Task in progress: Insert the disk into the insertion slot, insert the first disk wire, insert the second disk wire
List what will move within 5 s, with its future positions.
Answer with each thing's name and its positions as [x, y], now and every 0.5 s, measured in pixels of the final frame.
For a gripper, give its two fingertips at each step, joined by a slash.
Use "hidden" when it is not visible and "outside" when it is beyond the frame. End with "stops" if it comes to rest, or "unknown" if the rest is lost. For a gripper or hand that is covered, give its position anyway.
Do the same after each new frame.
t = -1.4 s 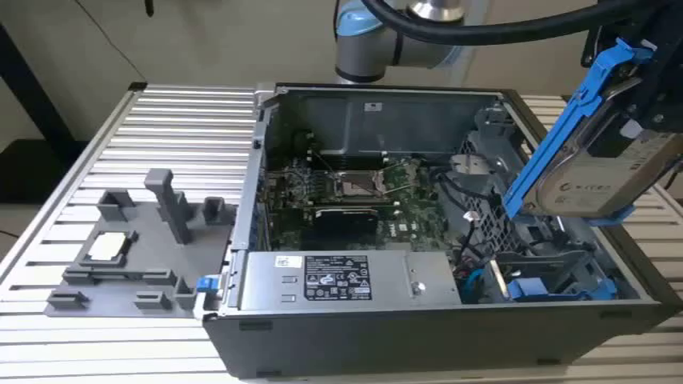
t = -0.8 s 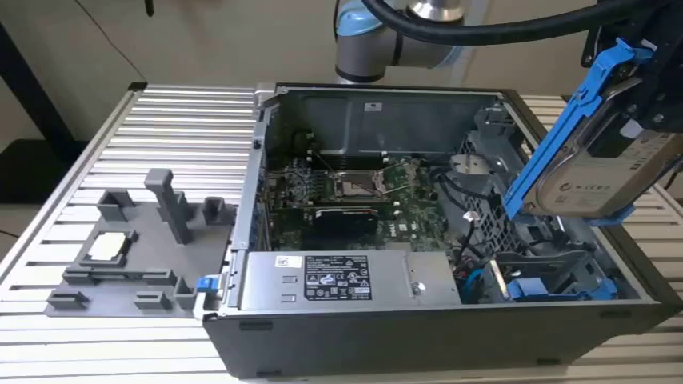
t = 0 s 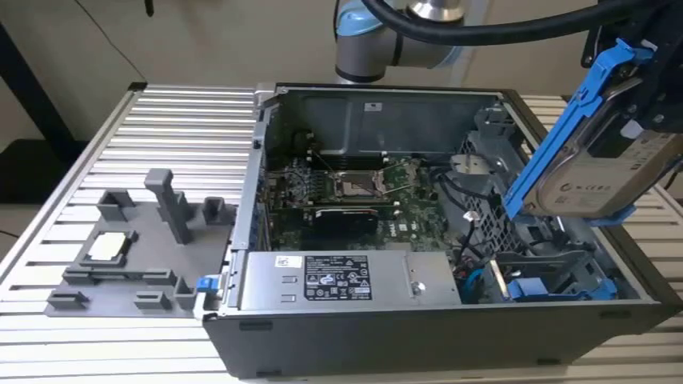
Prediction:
hard disk in blue caddy: [616, 145] [615, 149] [615, 152] [615, 156] [613, 160] [611, 164] [610, 168] [608, 171] [605, 175] [602, 180] [599, 184]
gripper: [584, 135]/[601, 154] [588, 138]/[605, 156] [586, 141]/[603, 160] [584, 145]/[600, 164] [582, 148]/[598, 167] [580, 151]/[596, 170] [579, 153]/[594, 172] [578, 156]/[594, 174] [578, 159]/[594, 177] [576, 164]/[592, 183] [573, 170]/[588, 189]

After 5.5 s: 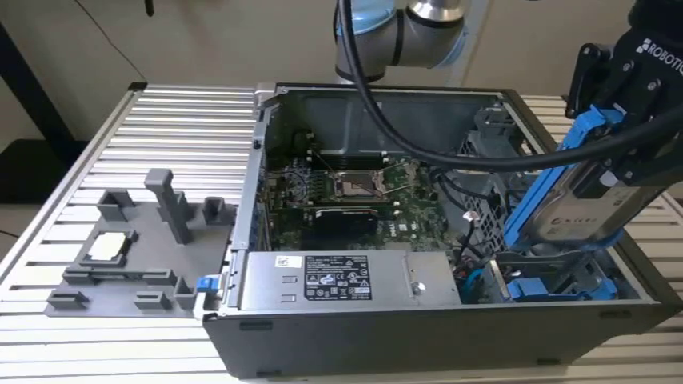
hard disk in blue caddy: [597, 189] [594, 194] [590, 199] [587, 205] [583, 211] [580, 217] [577, 222] [573, 227] [570, 231] [567, 236] [565, 241]
gripper: [570, 176]/[585, 195] [569, 180]/[583, 199] [568, 186]/[582, 205] [567, 192]/[581, 211] [565, 200]/[579, 219] [562, 205]/[575, 224] [560, 209]/[573, 229] [555, 215]/[568, 234] [551, 221]/[564, 240] [547, 227]/[559, 245] [543, 232]/[555, 251]

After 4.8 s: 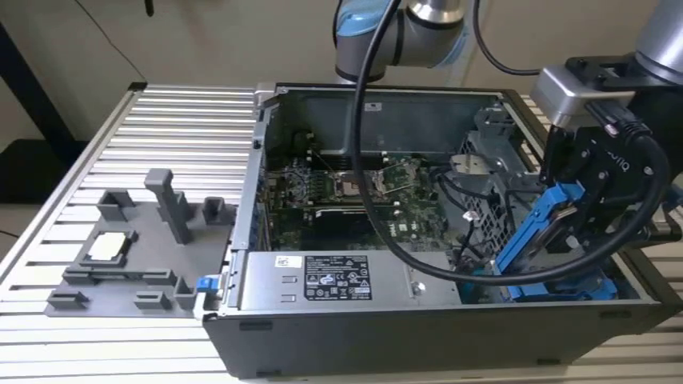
hard disk in blue caddy: [566, 239] [563, 243] [559, 250] [551, 260] [544, 271] [537, 282] stops
gripper: [545, 230]/[557, 249] [541, 235]/[552, 254] [540, 236]/[551, 255] [540, 236]/[551, 255] [539, 233]/[554, 258] [546, 223]/[562, 248] [558, 208]/[575, 234] [563, 202]/[581, 228] [566, 202]/[585, 227] [579, 200]/[598, 225] [580, 196]/[600, 220]

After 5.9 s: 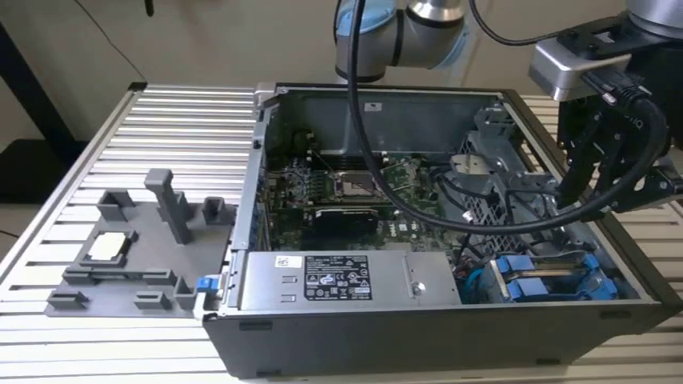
gripper: [570, 192]/[589, 215] [569, 189]/[588, 212] [563, 186]/[582, 208] [561, 187]/[580, 208] [561, 187]/[579, 209] [560, 187]/[579, 209] [564, 193]/[574, 204] [567, 195]/[572, 202] [567, 195]/[572, 202] [568, 198]/[573, 204] [569, 202]/[575, 208]

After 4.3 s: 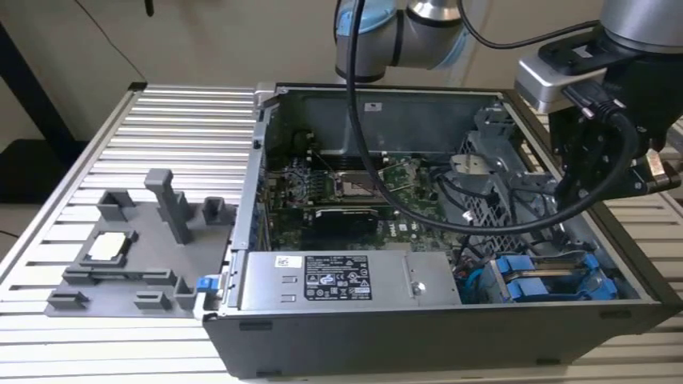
black disk wire: [522, 201] [523, 202] [525, 203] [528, 206] [532, 209] stops
gripper: [567, 196]/[573, 203] [568, 200]/[574, 206] [571, 204]/[577, 211] [576, 210]/[582, 217] [583, 216]/[589, 224] [583, 220]/[588, 227] [580, 222]/[585, 229] [579, 223]/[584, 230] [582, 225]/[587, 233] [579, 228]/[584, 236] [574, 231]/[579, 239]

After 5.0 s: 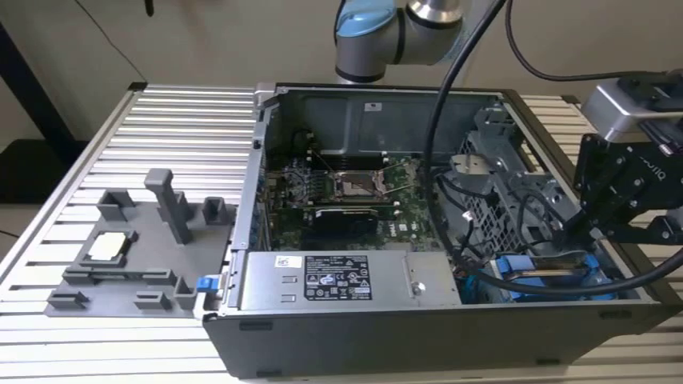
gripper: [574, 231]/[579, 239] [573, 236]/[578, 243] [573, 239]/[577, 247] [572, 241]/[577, 249] [571, 243]/[575, 251] [570, 244]/[574, 252] [569, 245]/[574, 253] stops

